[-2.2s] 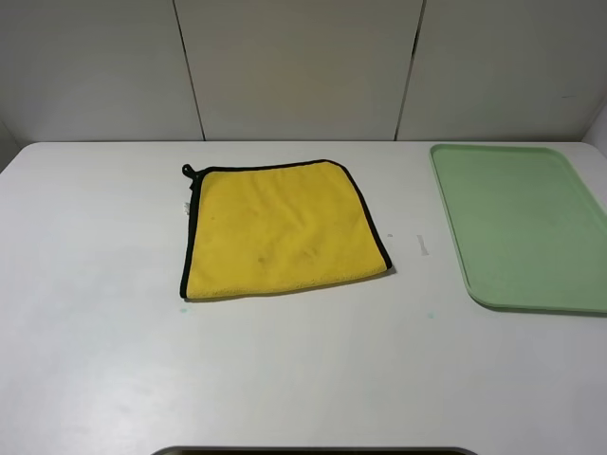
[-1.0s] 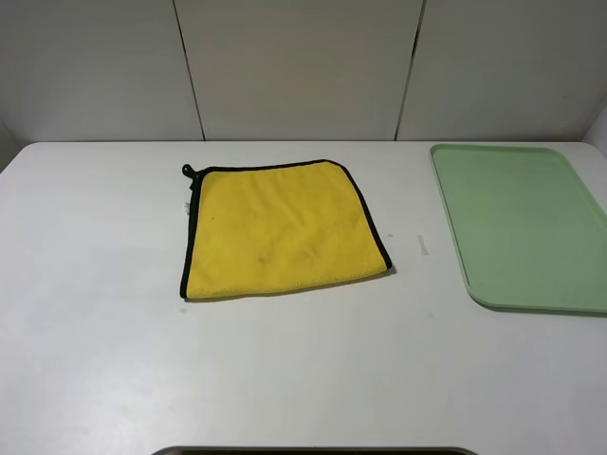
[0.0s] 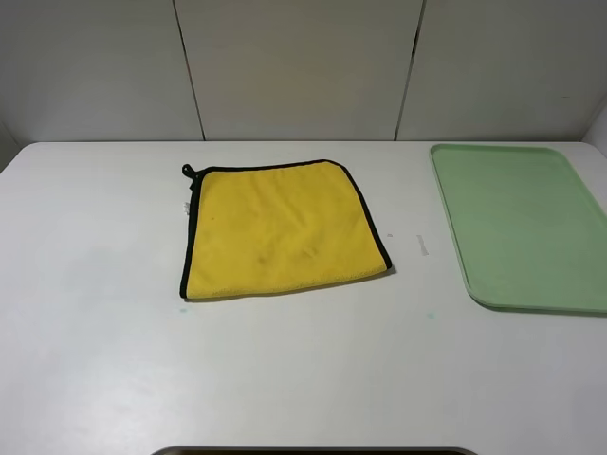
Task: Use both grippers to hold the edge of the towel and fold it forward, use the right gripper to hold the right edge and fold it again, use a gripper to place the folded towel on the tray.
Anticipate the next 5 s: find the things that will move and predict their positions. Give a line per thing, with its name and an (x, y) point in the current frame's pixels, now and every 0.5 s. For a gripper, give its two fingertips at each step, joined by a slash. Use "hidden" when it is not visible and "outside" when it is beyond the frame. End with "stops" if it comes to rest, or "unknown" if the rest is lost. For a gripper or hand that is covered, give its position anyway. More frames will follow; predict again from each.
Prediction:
left gripper: outside outside outside outside outside (159, 288)/(145, 226) (171, 290)/(159, 233) (170, 290)/(158, 233) (170, 290)/(158, 233) (173, 293)/(162, 237) (183, 299)/(172, 245)
right gripper: outside (545, 241)/(602, 173) (437, 239)/(482, 178) (394, 232)/(429, 174) (386, 246)/(411, 187) (380, 261)/(395, 202) (377, 275)/(382, 217) (375, 292)/(373, 238) (370, 308)/(363, 257) (373, 315)/(365, 266) (370, 318)/(362, 268)

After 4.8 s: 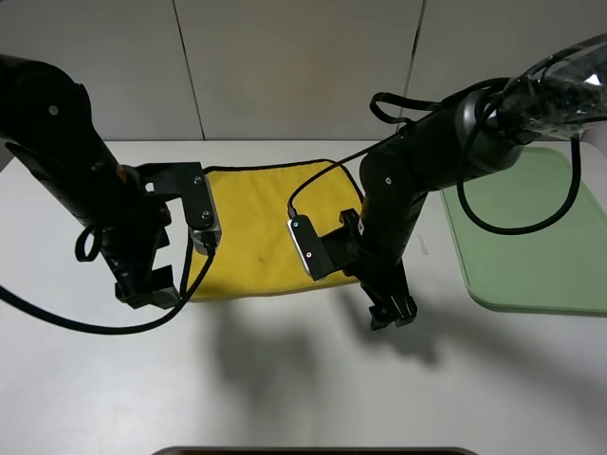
left gripper: (176, 297)/(166, 242) (188, 300)/(178, 247) (198, 303)/(189, 252) (205, 305)/(195, 256) (208, 310)/(199, 262) (213, 312)/(203, 265) (215, 303)/(208, 273) (214, 291)/(212, 284) (214, 290)/(212, 286) (203, 288)/(202, 284) (185, 274)/(184, 270)
right gripper: (374, 318)/(365, 268) (368, 317)/(361, 268) (365, 317)/(359, 268) (362, 317)/(357, 267) (358, 318)/(353, 269) (354, 320)/(349, 272) (349, 313)/(345, 282) (343, 301)/(343, 292) (341, 296)/(340, 291) (338, 284)/(338, 280) (337, 265)/(337, 262)

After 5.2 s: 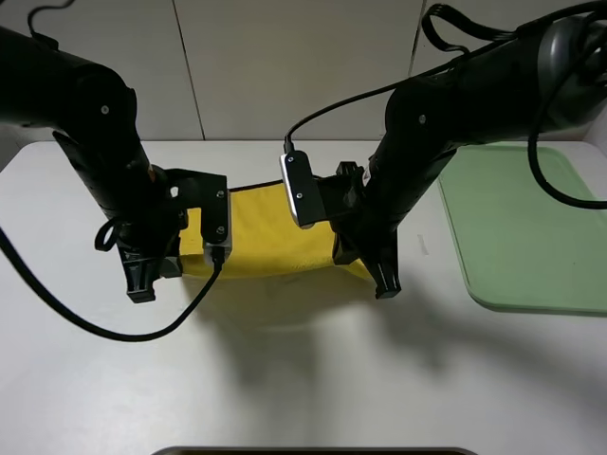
yellow towel with black trim: (273, 233) (266, 248) (264, 255) (263, 256) (263, 256) (262, 256) (261, 257) stops
left gripper: (179, 268)/(178, 264) (160, 261)/(159, 257) (153, 261)/(152, 257) (152, 261)/(151, 257) (152, 261)/(151, 257) (152, 261)/(151, 257) (152, 261)/(151, 257) (152, 261)/(151, 257) (153, 261)/(152, 257) (150, 262)/(149, 258) (142, 267)/(141, 264)
right gripper: (337, 259)/(337, 255) (342, 249)/(342, 245) (338, 278)/(338, 256) (331, 321)/(331, 275) (330, 331)/(329, 287) (325, 331)/(324, 304) (320, 325)/(320, 318) (323, 322)/(323, 318) (334, 312)/(334, 308) (346, 297)/(346, 293) (357, 290)/(357, 286)

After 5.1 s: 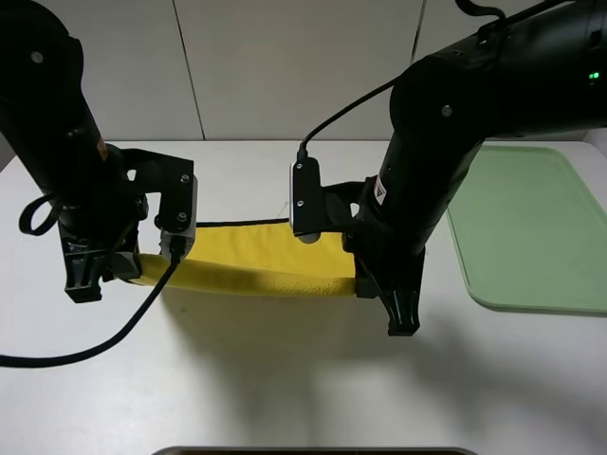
yellow towel with black trim: (260, 262) (259, 271) (259, 274) (261, 273) (260, 271) stops
left gripper: (140, 268)/(139, 264) (139, 278)/(138, 275) (145, 273)/(144, 270) (154, 256)/(153, 252) (155, 252)/(154, 248) (156, 248)/(155, 244) (165, 249)/(164, 245) (173, 248)/(172, 243) (179, 254)/(172, 230) (183, 263)/(169, 212) (136, 254)/(113, 191)
right gripper: (358, 289)/(358, 285) (371, 290)/(371, 286) (375, 281)/(375, 277) (373, 259)/(373, 256) (363, 249)/(363, 245) (353, 238)/(353, 234) (348, 235)/(348, 231) (347, 236)/(347, 231) (344, 242)/(344, 221) (340, 250)/(342, 207) (347, 255)/(350, 204)

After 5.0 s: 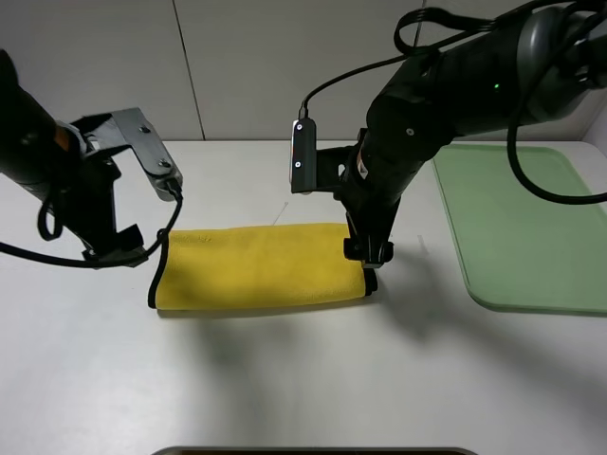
left gripper: (142, 256)/(120, 192) (63, 236)/(37, 173) outside outside outside outside outside outside outside outside outside
right gripper: (349, 254)/(351, 204) (325, 266)/(343, 212) (305, 281)/(338, 238) (290, 298)/(336, 278) (287, 298)/(333, 278) (285, 297)/(330, 277) (282, 292)/(328, 272) (269, 266)/(336, 245) (285, 239)/(360, 230) (314, 253)/(383, 247) (324, 261)/(389, 251)

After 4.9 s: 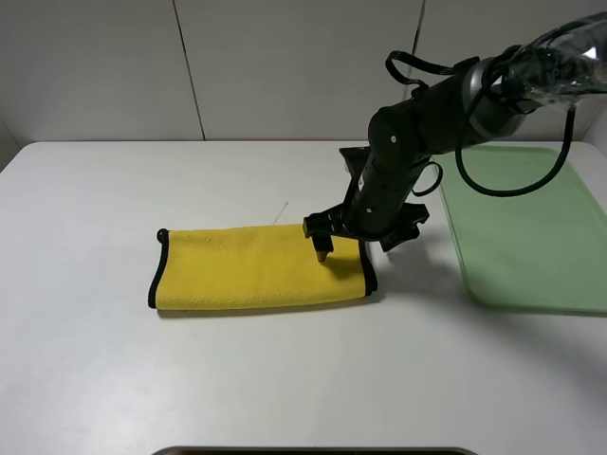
yellow towel with black trim: (263, 267) (263, 267) (263, 267) (268, 267) (275, 266) (294, 257) (316, 245) (338, 234) (338, 235) (325, 245) (320, 250)
right gripper: (322, 260)/(386, 250) (340, 265)/(402, 252) (343, 271)/(403, 257) (349, 269)/(381, 263) (358, 266)/(366, 264) (372, 243)/(377, 241) (389, 214)/(393, 212) (405, 185)/(410, 183) (388, 188)/(392, 187) (348, 208)/(353, 207) (338, 219)/(342, 218)

